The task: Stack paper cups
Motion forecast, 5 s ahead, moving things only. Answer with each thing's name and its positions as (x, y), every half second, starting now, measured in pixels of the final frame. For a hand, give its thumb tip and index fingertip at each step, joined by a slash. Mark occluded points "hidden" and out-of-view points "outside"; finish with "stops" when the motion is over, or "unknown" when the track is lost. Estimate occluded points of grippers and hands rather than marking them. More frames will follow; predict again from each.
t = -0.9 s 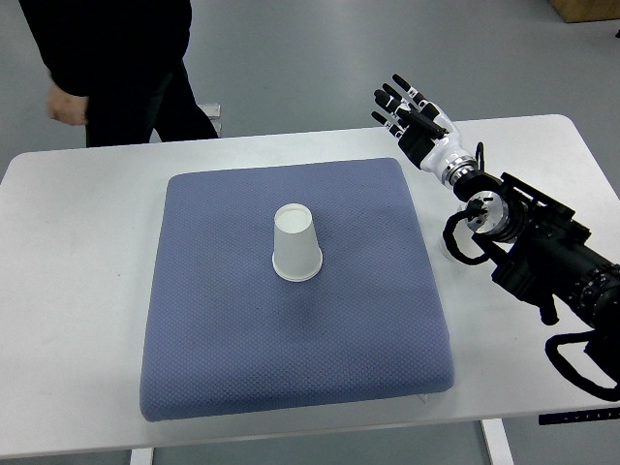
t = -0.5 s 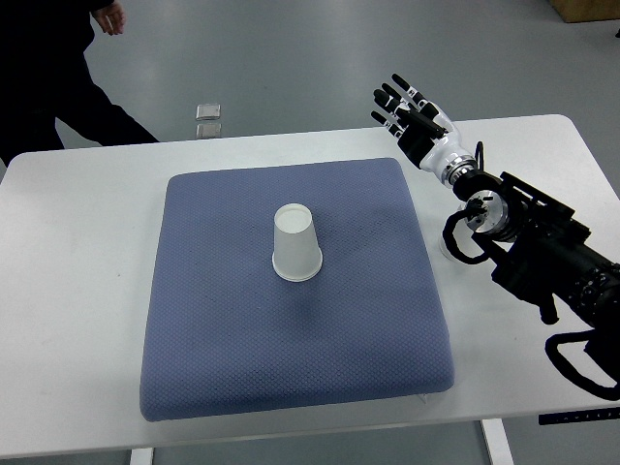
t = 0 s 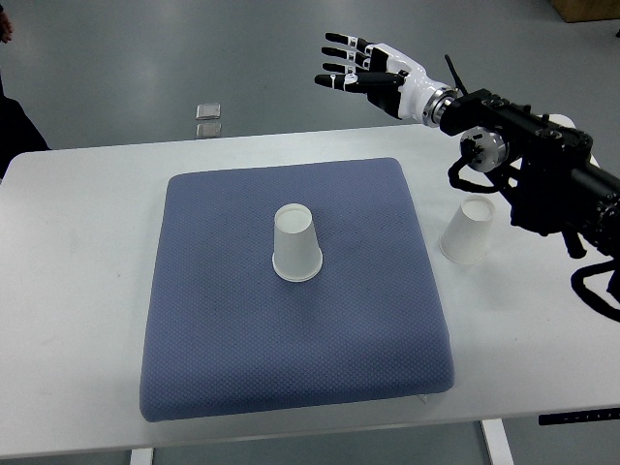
white paper cup: (468, 231) (468, 231) (468, 231) (468, 231) (468, 231) (468, 231) (469, 230) (471, 230) (470, 228) (473, 218) (453, 139)
five-fingered robot hand: (316, 79)/(326, 36) (409, 129)/(370, 83) (440, 136)/(388, 93) (466, 155)/(412, 114) (485, 192)/(445, 152) (484, 216)/(455, 175) (479, 222)/(454, 180) (483, 220)/(461, 179) (485, 224)/(463, 185) (485, 218)/(470, 186) (470, 139)/(445, 105)

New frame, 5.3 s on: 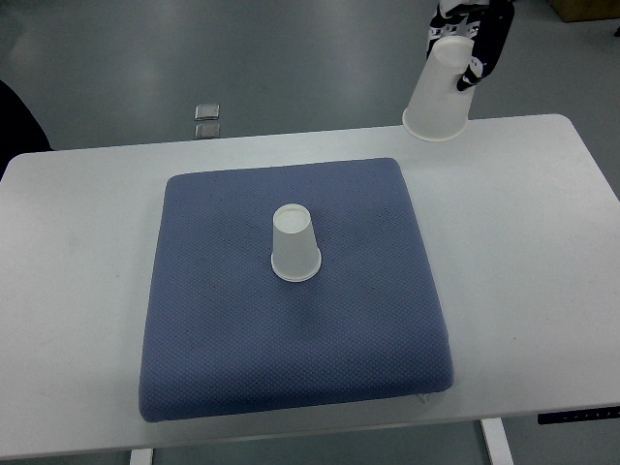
white paper cup: (441, 90) (311, 157) (307, 167) (302, 176) (296, 182) (292, 189) (295, 197) (297, 204) (297, 213) (286, 229) (283, 237)
white paper cup: (296, 243) (296, 243) (296, 243) (296, 243) (296, 243) (296, 243) (296, 243) (296, 243) (295, 243) (286, 242) (284, 242)
five-fingered robot hand: (460, 88)/(429, 54) (322, 155)/(286, 118) (317, 165)/(284, 131) (313, 174)/(282, 140) (309, 181)/(279, 146) (306, 188)/(278, 153) (308, 195)/(282, 161) (311, 203)/(286, 169) (308, 208)/(281, 172) (281, 202)/(245, 155) (278, 167)/(247, 118)

